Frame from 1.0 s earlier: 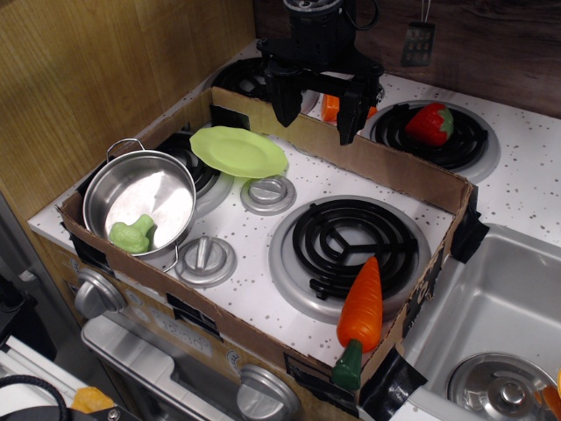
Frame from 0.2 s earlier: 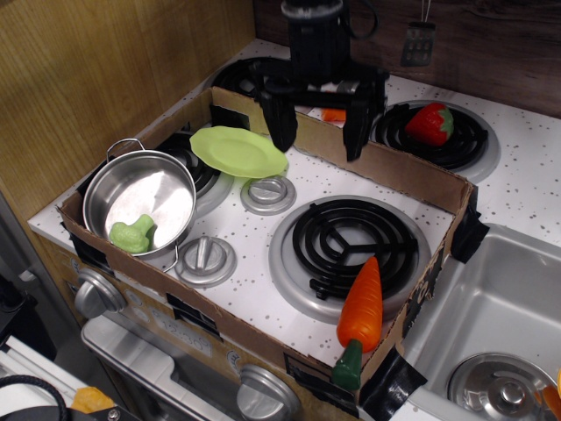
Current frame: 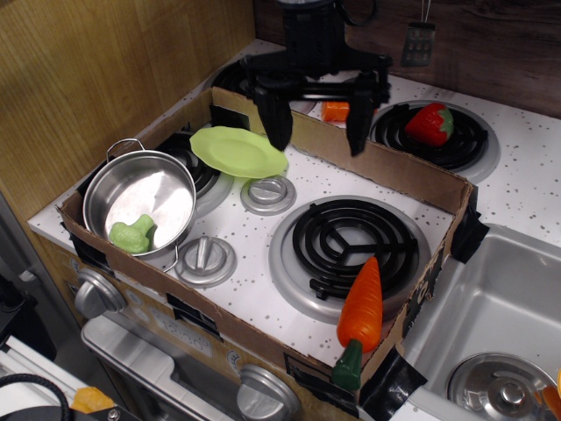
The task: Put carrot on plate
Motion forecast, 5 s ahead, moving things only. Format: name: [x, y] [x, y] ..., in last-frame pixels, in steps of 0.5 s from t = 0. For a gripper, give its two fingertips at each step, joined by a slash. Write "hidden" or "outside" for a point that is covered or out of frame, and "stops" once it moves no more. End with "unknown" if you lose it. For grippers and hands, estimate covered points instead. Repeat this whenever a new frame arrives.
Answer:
orange toy carrot with green stem: [360, 320] [360, 320] [360, 320] [360, 320] [361, 309] [363, 283] [341, 171] [305, 109] [265, 92] [252, 125] [250, 133]
black robot gripper: [280, 149]/[356, 155] [291, 229]/[374, 225] [296, 278]/[378, 267] [313, 311]/[389, 298] [328, 314]/[395, 302] [336, 282]/[392, 276] [325, 168]/[371, 171] [298, 106]/[334, 116] [263, 90]/[288, 106] [250, 123]/[273, 140] [247, 132]/[266, 152]

